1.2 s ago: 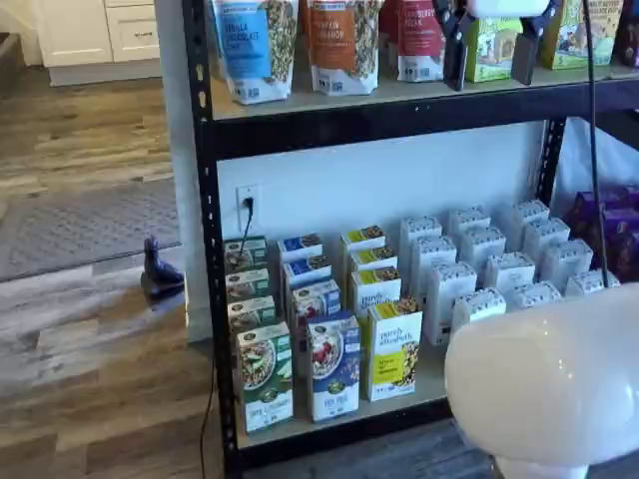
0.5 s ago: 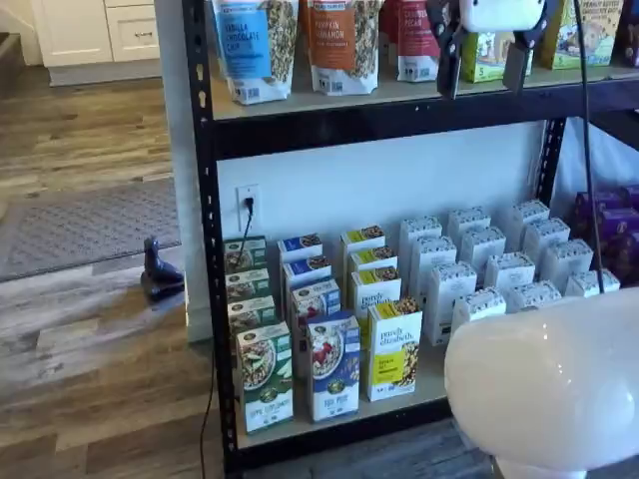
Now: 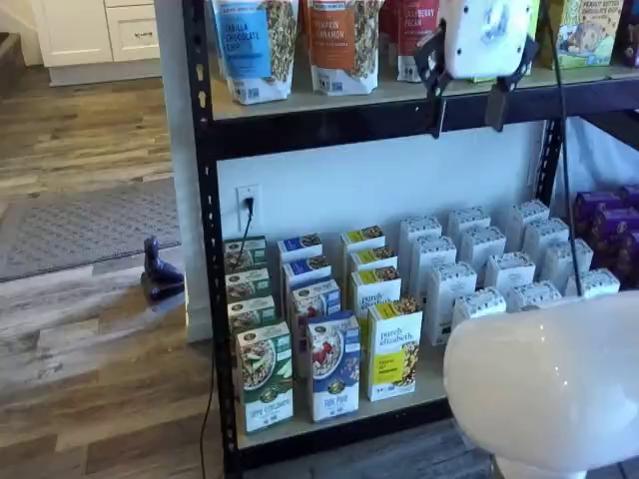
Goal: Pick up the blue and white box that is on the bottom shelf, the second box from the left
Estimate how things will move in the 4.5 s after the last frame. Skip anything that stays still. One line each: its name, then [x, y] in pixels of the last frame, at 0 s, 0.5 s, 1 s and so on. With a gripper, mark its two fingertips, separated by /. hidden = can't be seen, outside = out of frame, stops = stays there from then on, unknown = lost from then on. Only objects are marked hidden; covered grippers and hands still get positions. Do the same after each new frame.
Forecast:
robot gripper: [437, 137]/[495, 130] [422, 175]/[480, 167] [410, 222]/[465, 214] [400, 275]/[451, 265] [384, 301]/[435, 293] [370, 324]/[420, 318] [361, 339]/[409, 333] [354, 358]/[400, 350] [345, 370]/[389, 360] [339, 373]/[382, 363]

